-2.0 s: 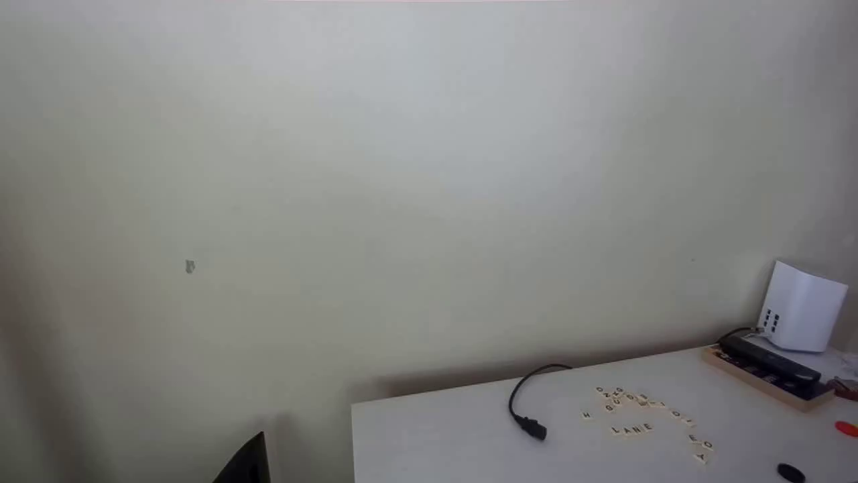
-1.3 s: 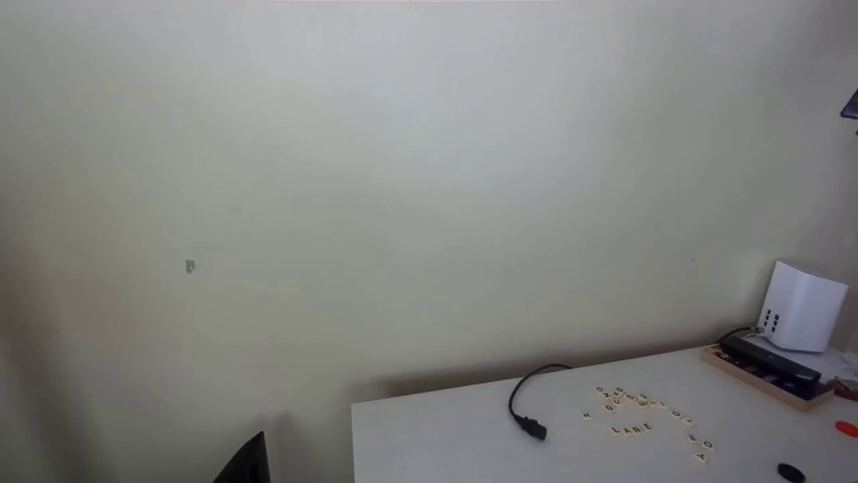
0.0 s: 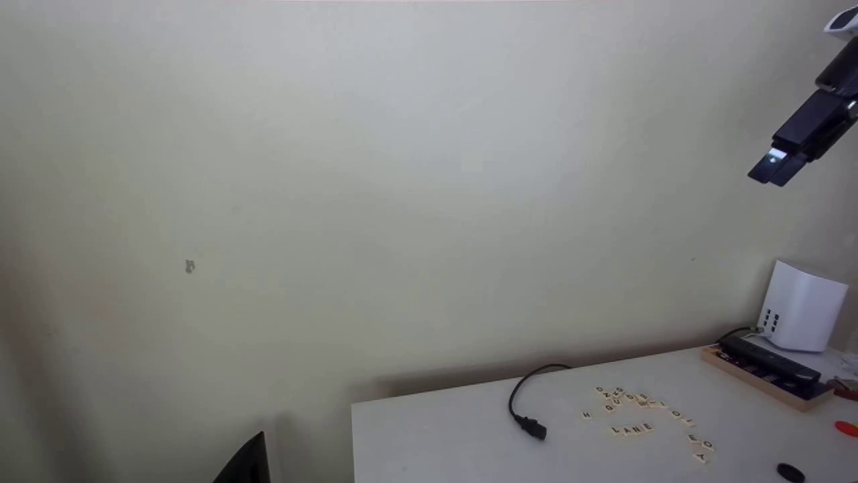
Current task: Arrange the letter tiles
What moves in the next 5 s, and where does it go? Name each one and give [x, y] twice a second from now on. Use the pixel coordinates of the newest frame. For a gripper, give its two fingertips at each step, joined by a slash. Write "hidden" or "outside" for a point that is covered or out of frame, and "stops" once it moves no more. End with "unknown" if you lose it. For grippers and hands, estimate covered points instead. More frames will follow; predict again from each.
gripper: [774, 182]/[757, 180] [693, 250]/[685, 243] [665, 293]/[653, 286] [663, 312]/[645, 305] [663, 311]/[645, 306] [670, 315]/[642, 312] [671, 330]/[635, 323] [673, 338]/[631, 328] [670, 355]/[620, 342] [662, 375]/[612, 364] [656, 385]/[610, 381]

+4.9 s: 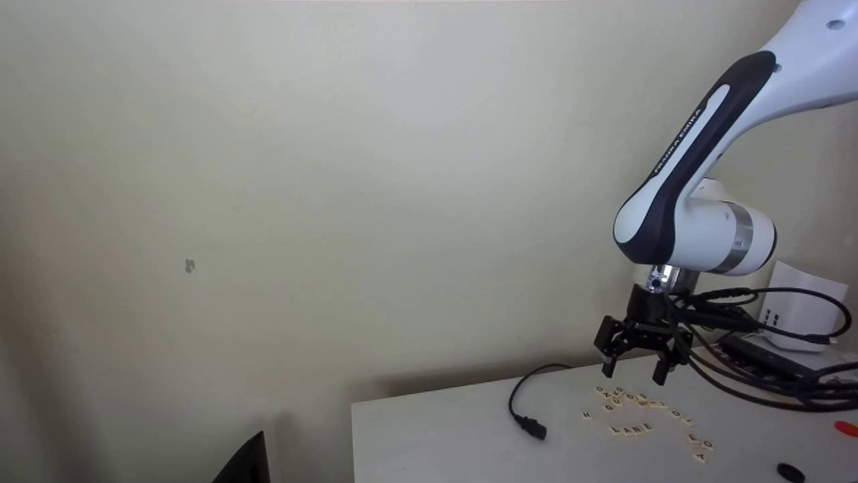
gripper: [656, 382]/[609, 376] [650, 398]/[616, 398] [635, 415]/[625, 415] [635, 424]/[635, 424] [632, 424]/[632, 424] [631, 426]/[631, 426] [625, 416]/[625, 416] [620, 415]/[620, 415] [634, 425]/[634, 425] stops

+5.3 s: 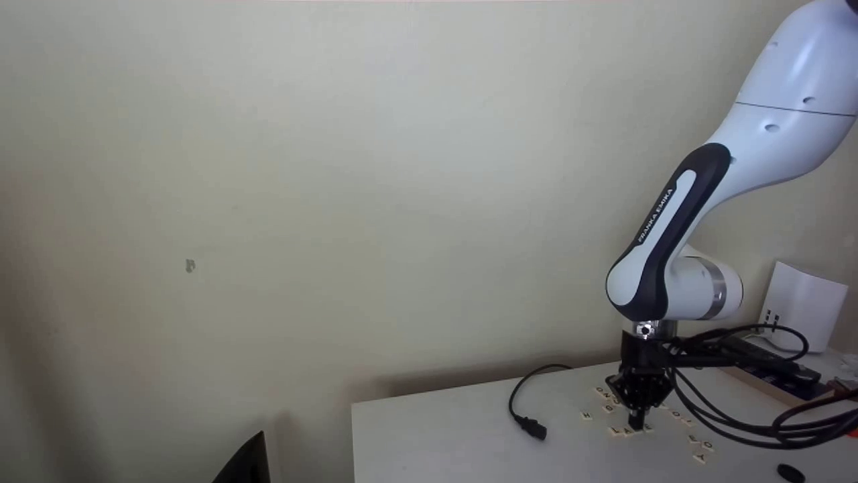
cream letter tile N: [637, 429] [637, 429] [637, 429] [637, 429] [637, 429] [637, 429] hidden [626, 422] [621, 417] stops
gripper: [636, 427]/[636, 427] [628, 422]/[627, 422] [626, 416]/[625, 416] [631, 422]/[631, 422] [639, 429]/[639, 429] [642, 432]/[642, 432] [642, 432]/[642, 432] [634, 426]/[634, 426] [628, 421]/[628, 421] [622, 402]/[621, 402] [646, 406]/[645, 406]

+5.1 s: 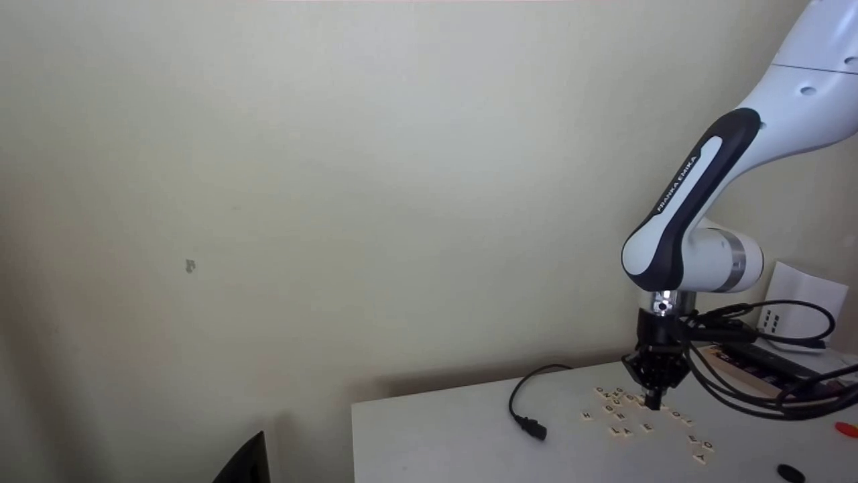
cream letter tile: [693, 439] [693, 439] [693, 439] [693, 439] [693, 439] [693, 439] [691, 440] [677, 443] [672, 445] [663, 444] [655, 442]
gripper: [652, 407]/[652, 407] [666, 406]/[665, 406] [687, 419]/[687, 419] [695, 430]/[695, 430] [697, 433]/[696, 433] [697, 439]/[696, 439] [694, 440]/[693, 440] [679, 443]/[678, 443] [675, 445]/[674, 445] [665, 446]/[665, 446] [653, 441]/[653, 441]

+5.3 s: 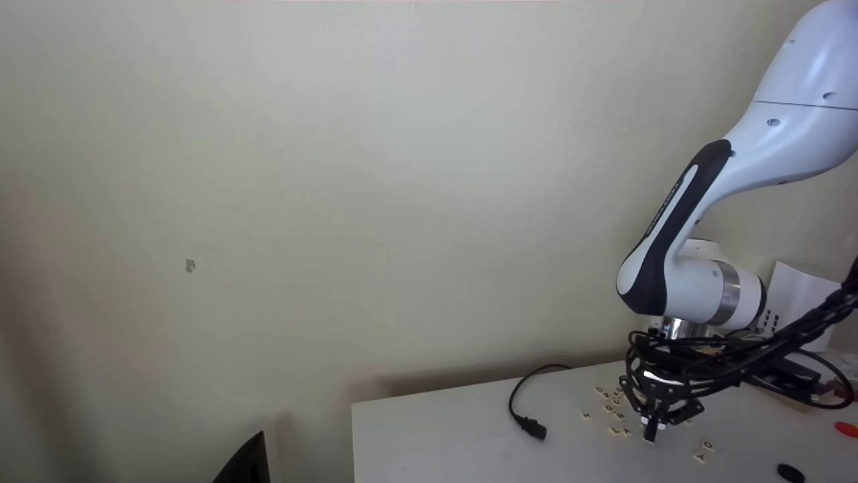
cream letter tile: [649, 441] [644, 438] [640, 436] [639, 434] stops
gripper: [650, 439]/[649, 439] [645, 436]/[644, 436] [642, 434]/[641, 434] [640, 434]/[640, 434] [639, 433]/[639, 433] [639, 433]/[638, 433] [637, 432]/[637, 431] stops

